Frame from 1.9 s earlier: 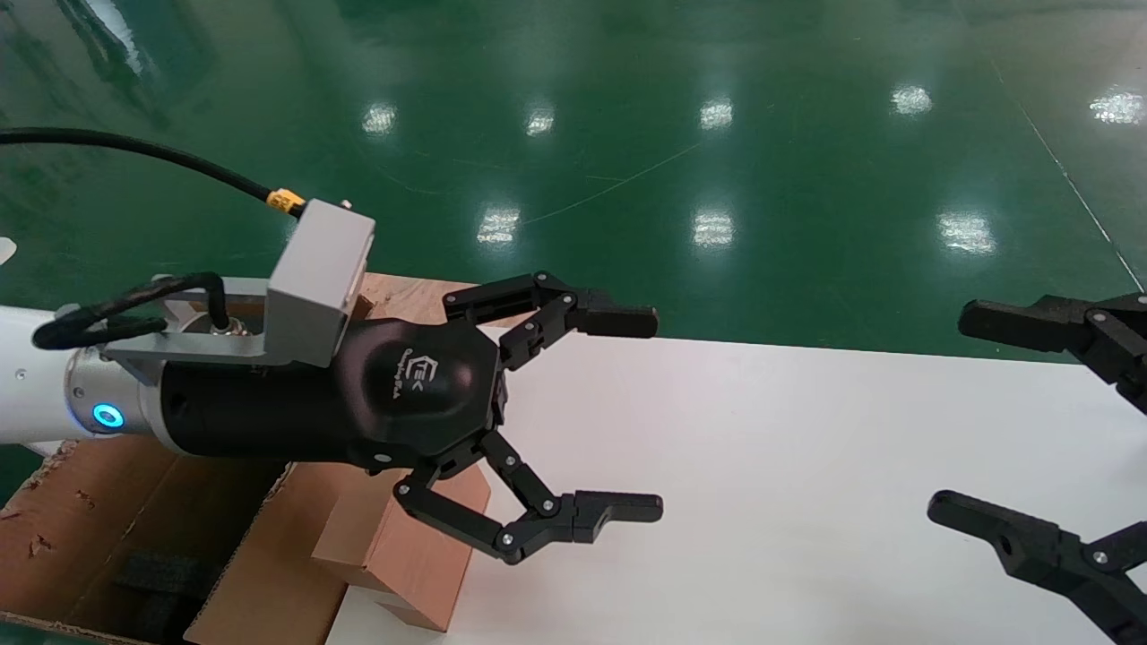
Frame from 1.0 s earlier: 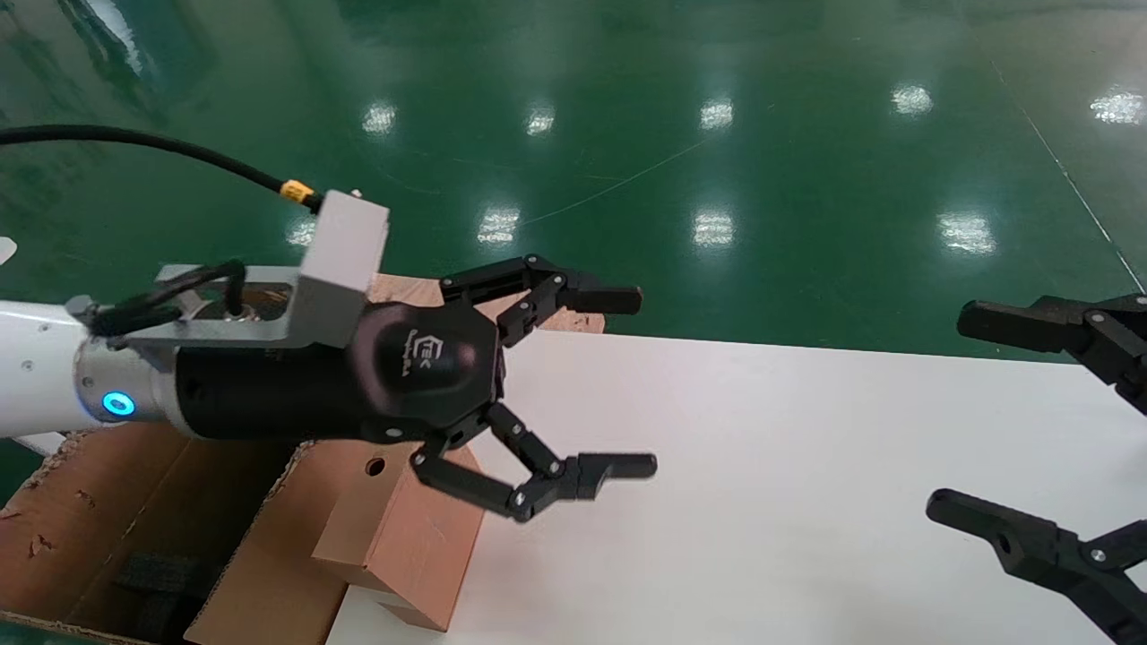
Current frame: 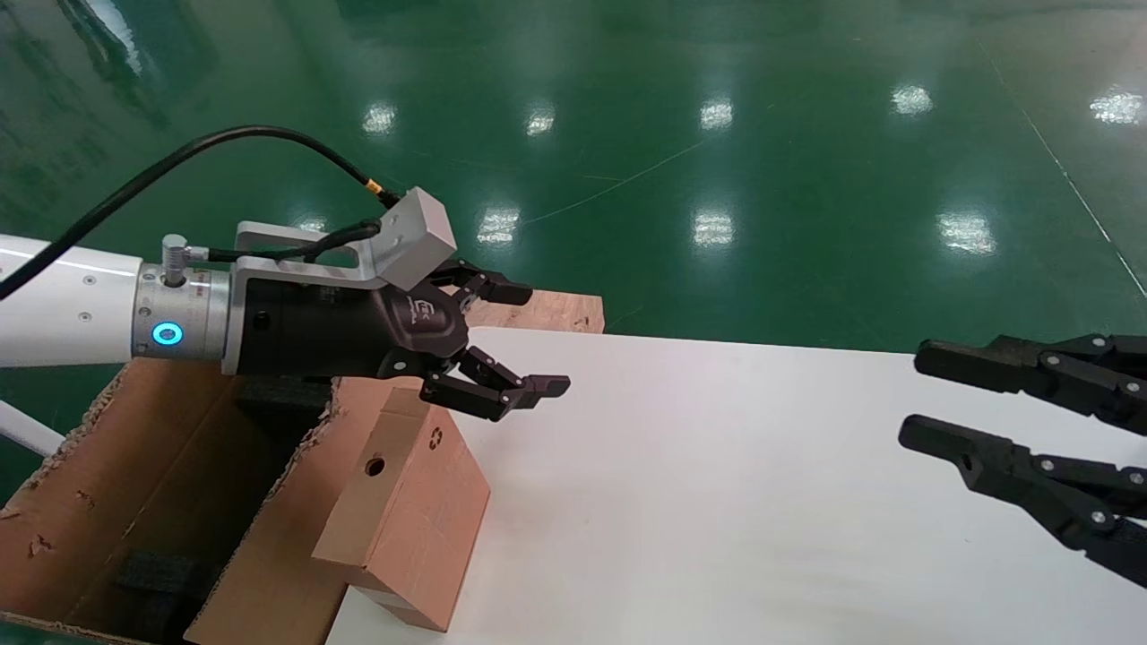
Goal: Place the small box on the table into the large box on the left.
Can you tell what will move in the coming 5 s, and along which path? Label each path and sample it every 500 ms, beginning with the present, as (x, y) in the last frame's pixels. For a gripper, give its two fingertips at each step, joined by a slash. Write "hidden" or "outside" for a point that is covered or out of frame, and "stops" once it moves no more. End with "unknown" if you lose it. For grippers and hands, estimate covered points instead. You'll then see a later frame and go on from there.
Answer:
left gripper: (568, 383)/(530, 296) (536, 375)/(495, 294) (503, 367)/(459, 292) (500, 364)/(459, 288) (471, 321)/(430, 281) (464, 360)/(423, 314) (463, 360)/(423, 315) (454, 387)/(413, 340) (438, 421)/(397, 372) (415, 458)/(376, 406) (391, 507)/(353, 448)
right gripper: (901, 430)/(916, 357) (905, 415)/(916, 369) (908, 401)/(916, 381) stops

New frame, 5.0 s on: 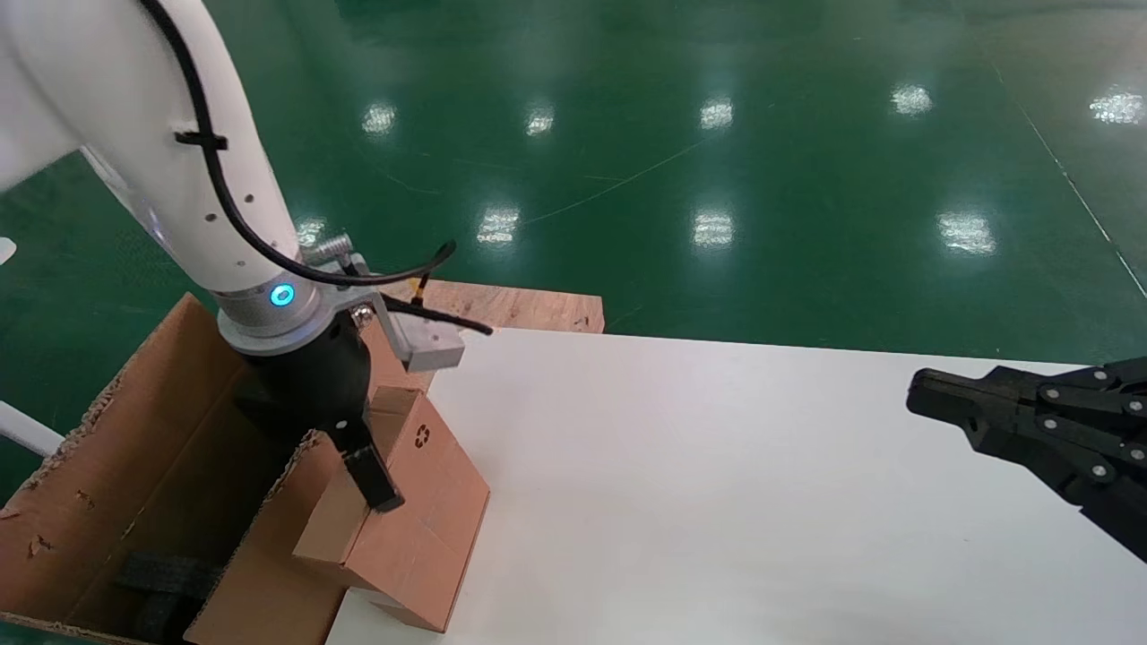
small cardboard box: (393, 507) (400, 510) (401, 510) (392, 511) (391, 466) (439, 227) (307, 128) (147, 232) (128, 360) (130, 370) (143, 371)
left gripper: (391, 507)/(353, 448) (407, 508)/(367, 449) (410, 509)/(370, 452) (403, 502)/(367, 457) (405, 445)/(373, 415) (439, 206)/(401, 180) (310, 95)/(275, 80) (169, 190)/(139, 177) (159, 310)/(132, 294) (167, 328)/(140, 311) (184, 335)/(157, 319)

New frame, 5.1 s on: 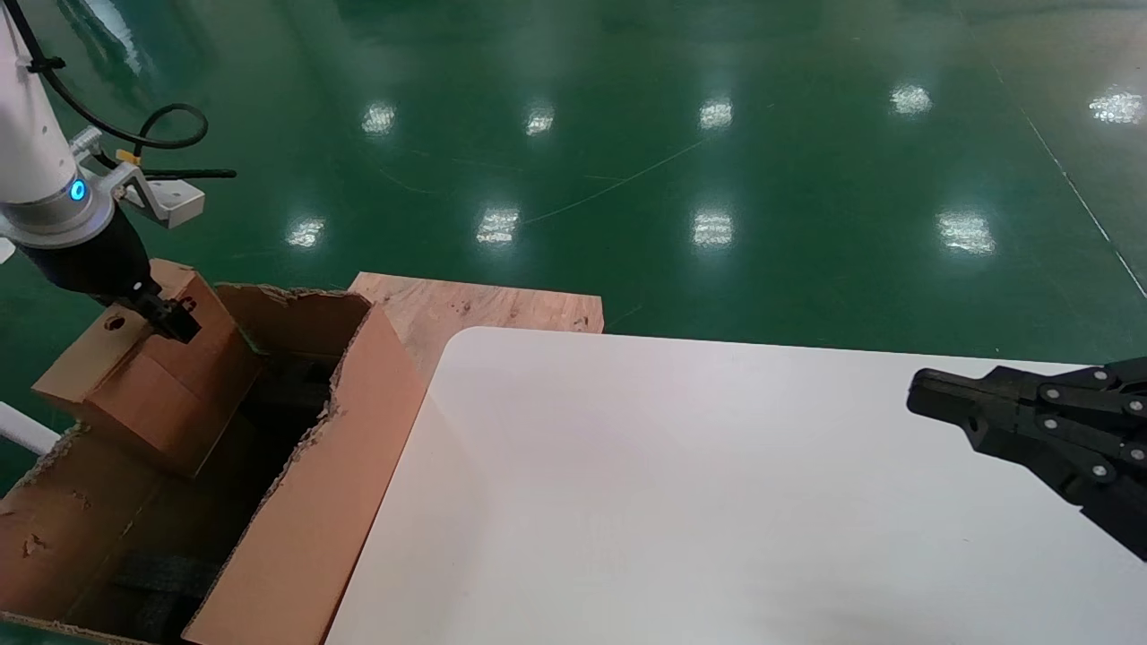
small cardboard box: (151, 367) (141, 386) (123, 428) (130, 431) (142, 428) (155, 436) (166, 459) (163, 450) (169, 448) (179, 452) (253, 512)
left gripper: (192, 333)/(165, 317) (183, 347)/(156, 329) (169, 385)/(143, 366) (178, 389)/(152, 370) (191, 388)/(165, 368) (205, 397)/(178, 377) (213, 421)/(188, 400) (207, 407)/(181, 387) (213, 407)/(186, 387) (213, 407)/(186, 384) (212, 402)/(189, 358)
right gripper: (909, 398)/(916, 383) (909, 398)/(916, 383) (909, 398)/(916, 383) (913, 428)/(928, 363) (919, 463)/(942, 338) (925, 493)/(955, 320) (932, 503)/(962, 317) stops

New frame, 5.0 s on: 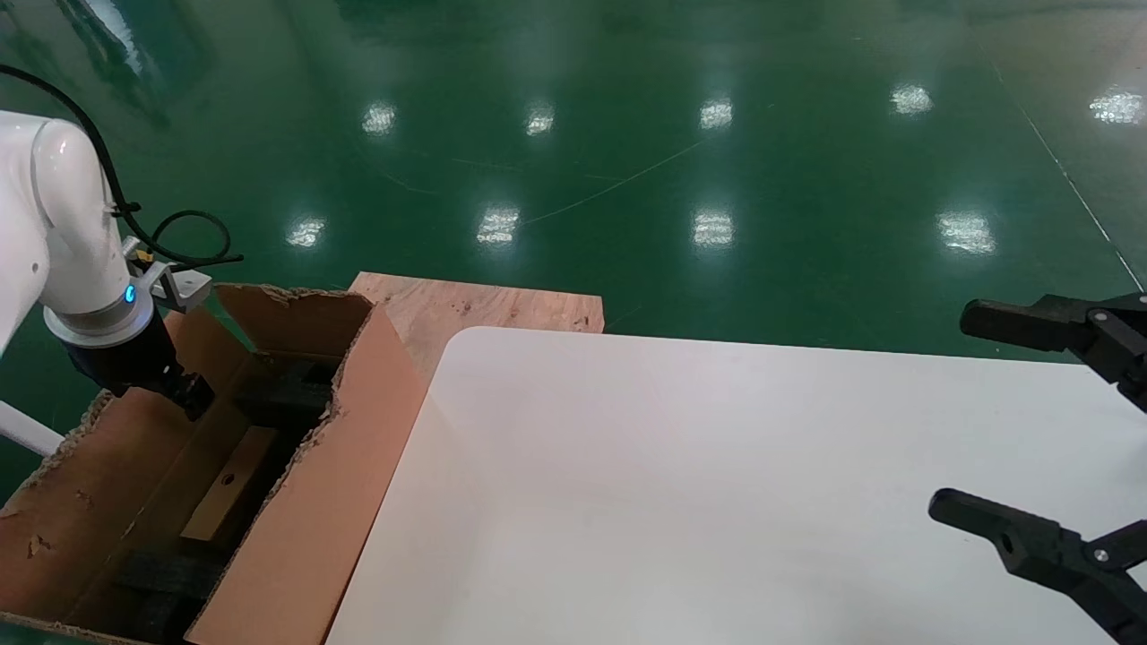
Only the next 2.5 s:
left gripper: (204, 408)/(183, 364) (343, 314)/(305, 274) (470, 271)/(423, 228) (544, 322)/(498, 271) (651, 411)/(608, 345) (704, 459)/(673, 362)

